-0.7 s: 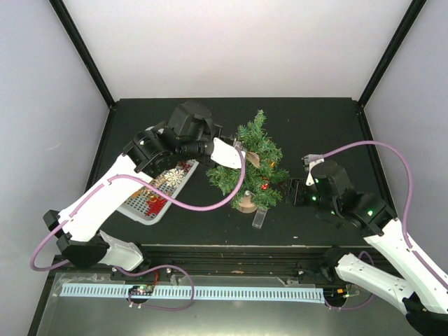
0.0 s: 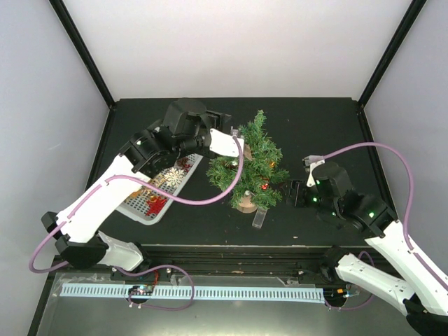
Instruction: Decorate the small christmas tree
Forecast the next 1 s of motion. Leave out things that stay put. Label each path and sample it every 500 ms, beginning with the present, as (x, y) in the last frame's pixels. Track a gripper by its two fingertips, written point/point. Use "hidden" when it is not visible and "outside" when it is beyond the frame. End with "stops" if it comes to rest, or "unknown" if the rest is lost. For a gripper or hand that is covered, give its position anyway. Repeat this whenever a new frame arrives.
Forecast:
robot's left gripper: (228, 116)/(227, 138) (211, 107)/(214, 132) (152, 117)/(169, 143)
robot's right gripper: (279, 185)/(298, 185) (281, 184)/(299, 184) (297, 174)/(323, 171)

